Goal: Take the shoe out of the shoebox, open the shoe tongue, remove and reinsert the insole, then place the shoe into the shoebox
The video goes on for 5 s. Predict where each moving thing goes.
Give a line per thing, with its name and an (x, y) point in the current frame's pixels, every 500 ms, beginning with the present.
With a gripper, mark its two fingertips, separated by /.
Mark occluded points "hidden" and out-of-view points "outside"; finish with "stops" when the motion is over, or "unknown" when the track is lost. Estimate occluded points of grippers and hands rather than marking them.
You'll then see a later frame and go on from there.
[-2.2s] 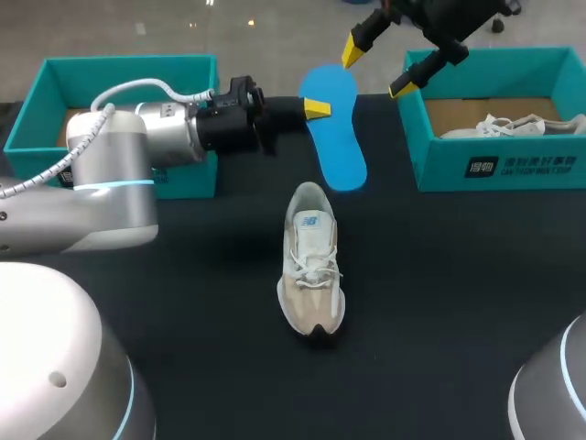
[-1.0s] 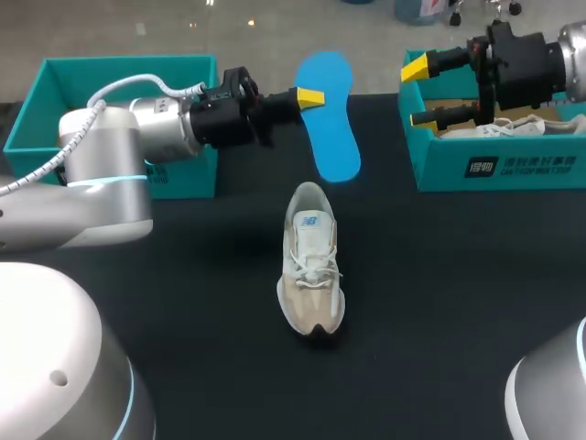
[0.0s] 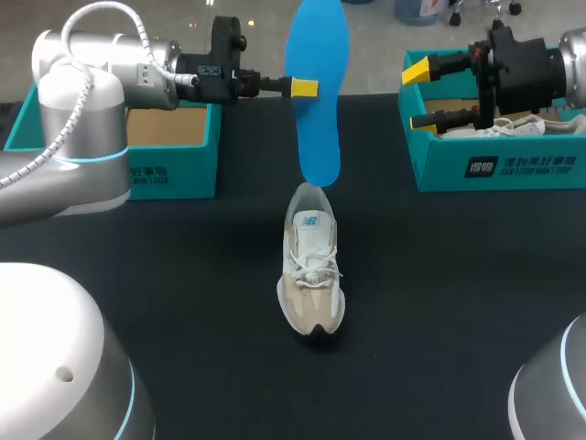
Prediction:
black and blue insole: (318, 84) (315, 76) (313, 67) (311, 73) (313, 86) (313, 98) (319, 102) (330, 100) (337, 98) (344, 97) (342, 96)
left gripper: (318, 88)/(316, 92) (315, 86)/(314, 90) (313, 85)/(312, 87) (310, 88)/(310, 91) (313, 87)/(313, 94) (313, 93)/(312, 99) (320, 94)/(318, 100) (331, 91)/(329, 98) (337, 91)/(335, 98) (343, 90)/(342, 97) (330, 84)/(328, 111)
right gripper: (402, 79)/(411, 124) (402, 79)/(411, 124) (402, 79)/(411, 124) (402, 79)/(411, 124) (402, 79)/(411, 124) (402, 79)/(411, 124) (384, 80)/(393, 123) (358, 83)/(367, 120) (349, 93)/(354, 113) (340, 103)/(342, 107) (338, 104)/(340, 108)

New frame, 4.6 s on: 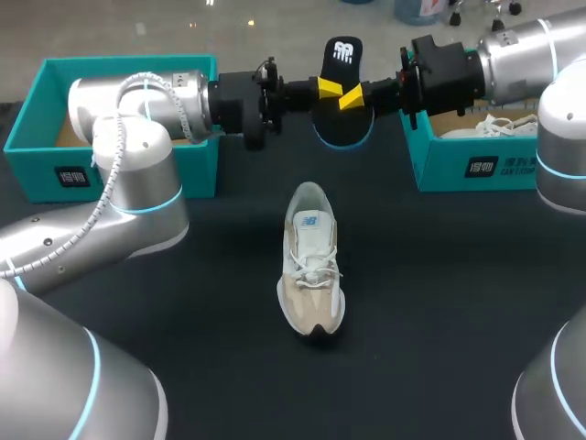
black and blue insole: (343, 96) (342, 96) (343, 93) (345, 86) (345, 80) (343, 74) (341, 68) (335, 62) (326, 57) (320, 64) (314, 95)
left gripper: (342, 89)/(341, 96) (327, 83)/(324, 115) (299, 83)/(295, 125) (269, 98)/(259, 134) (255, 106)/(240, 138) (247, 105)/(231, 136) (239, 104)/(222, 135) stops
right gripper: (339, 104)/(341, 108) (338, 104)/(340, 108) (340, 100)/(342, 105) (343, 95)/(344, 99) (342, 90)/(344, 94) (340, 85)/(342, 90) (339, 81)/(340, 85) (332, 78)/(334, 82) (324, 77)/(326, 81) (320, 88)/(321, 92) (314, 122)/(316, 125)

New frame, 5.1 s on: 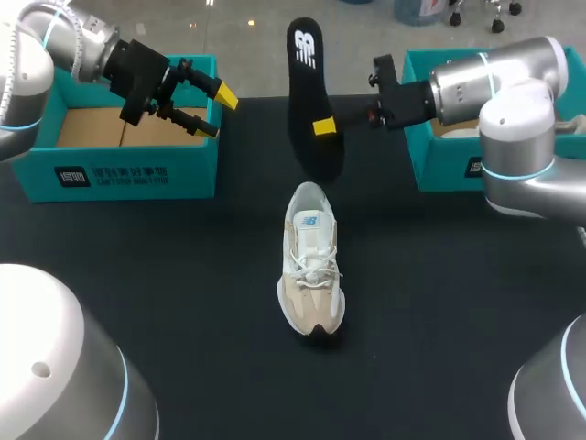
black and blue insole: (312, 101) (312, 99) (312, 115) (317, 124) (316, 132) (311, 137) (309, 144) (307, 154) (306, 164) (305, 172) (304, 181)
right gripper: (313, 128)/(315, 131) (312, 126)/(314, 128) (310, 143)/(312, 146) (315, 150)/(317, 153) (315, 158)/(316, 160) (309, 163)/(311, 165) (307, 169)/(309, 172) (306, 179)/(308, 182) (305, 189)/(307, 191) (304, 197)/(306, 200) (303, 206)/(305, 208)

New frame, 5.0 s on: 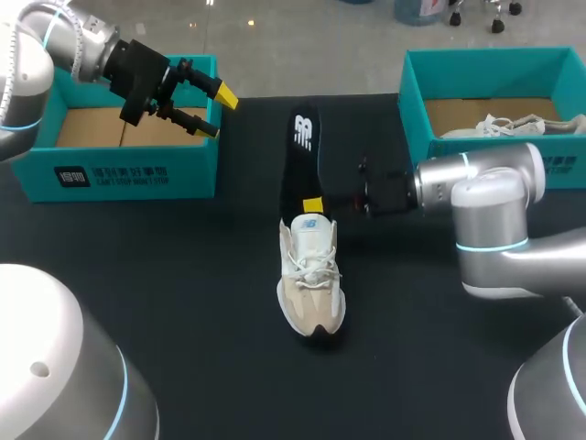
black and blue insole: (304, 181) (307, 183) (306, 184) (305, 199) (306, 206) (307, 215) (308, 223) (309, 230) (309, 235) (309, 241) (309, 247)

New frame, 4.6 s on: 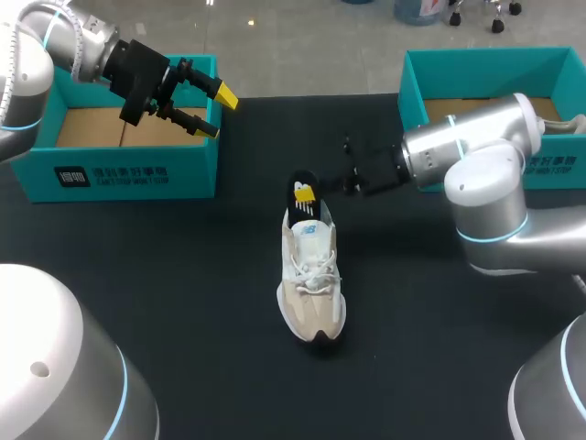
black and blue insole: (309, 242) (309, 248) (309, 254) (309, 263) (309, 267) (310, 266) (310, 264) (310, 269) stops
right gripper: (296, 197)/(299, 198) (295, 199)/(298, 200) (295, 201)/(298, 202) (293, 214)/(295, 214) (291, 221)/(293, 220) (289, 217)/(293, 215) (287, 211)/(292, 208) (290, 219)/(293, 217) (292, 226)/(294, 225) (286, 223)/(292, 218) (282, 217)/(294, 203)

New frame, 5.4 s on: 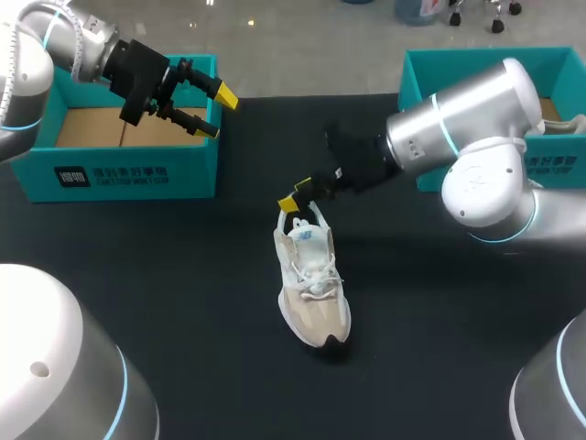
right gripper: (280, 207)/(296, 188) (294, 196)/(298, 193) (298, 189)/(301, 190) (301, 196)/(303, 198) (300, 199)/(304, 199) (301, 205)/(305, 204) (299, 219)/(305, 217) (303, 226)/(309, 224) stops

